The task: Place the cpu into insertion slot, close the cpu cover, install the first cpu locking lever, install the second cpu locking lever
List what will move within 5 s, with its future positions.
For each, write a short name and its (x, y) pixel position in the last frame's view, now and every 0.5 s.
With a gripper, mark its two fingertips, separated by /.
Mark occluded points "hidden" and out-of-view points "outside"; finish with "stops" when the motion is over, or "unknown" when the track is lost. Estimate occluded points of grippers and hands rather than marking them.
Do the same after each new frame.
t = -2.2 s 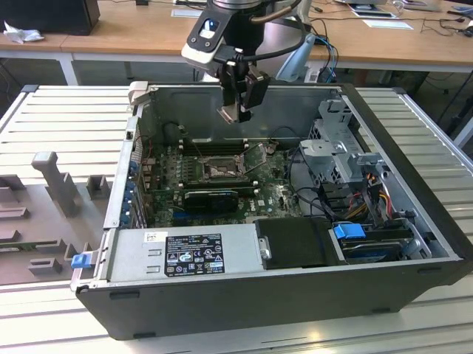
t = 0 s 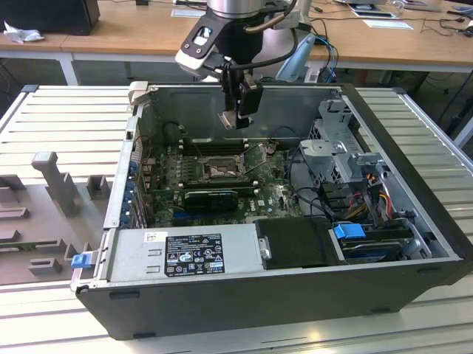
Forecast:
silver cpu chip: (234, 118) (234, 120) (234, 121) (234, 124) (234, 125) (234, 127) (234, 129) (234, 131) (233, 134) (233, 137) (232, 139)
gripper: (241, 136)/(231, 120) (241, 137)/(231, 122) (240, 139)/(231, 123) (240, 141)/(231, 125) (240, 142)/(231, 127) (240, 144)/(231, 129) (239, 145)/(230, 130) (239, 148)/(230, 132) (239, 151)/(230, 135) (238, 154)/(230, 138) (238, 156)/(229, 140)

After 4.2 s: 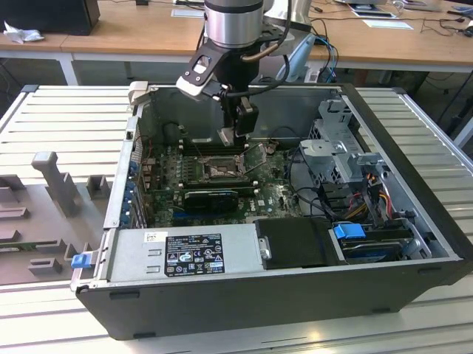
silver cpu chip: (233, 136) (233, 138) (232, 139) (232, 141) (232, 142) (232, 142) (232, 142) stops
gripper: (238, 152)/(230, 137) (238, 154)/(230, 139) (237, 157)/(230, 141) (236, 158)/(231, 142) (236, 158)/(231, 142) stops

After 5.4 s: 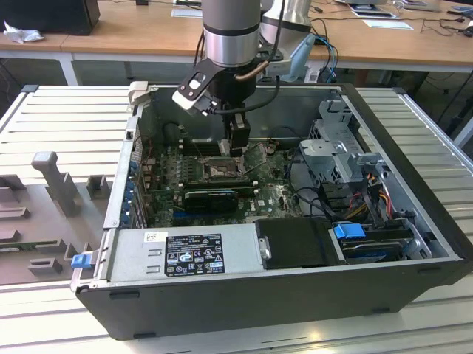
silver cpu chip: (232, 147) (232, 150) (232, 153) (231, 157) (230, 159) (228, 161) (227, 162) (226, 164) (225, 164) stops
gripper: (235, 165)/(231, 149) (234, 168)/(232, 152) (234, 171)/(232, 155) (232, 174)/(230, 159) (231, 177)/(229, 161) (231, 179)/(228, 163) (229, 180)/(226, 164) (225, 181)/(223, 166) (223, 183)/(221, 168) stops

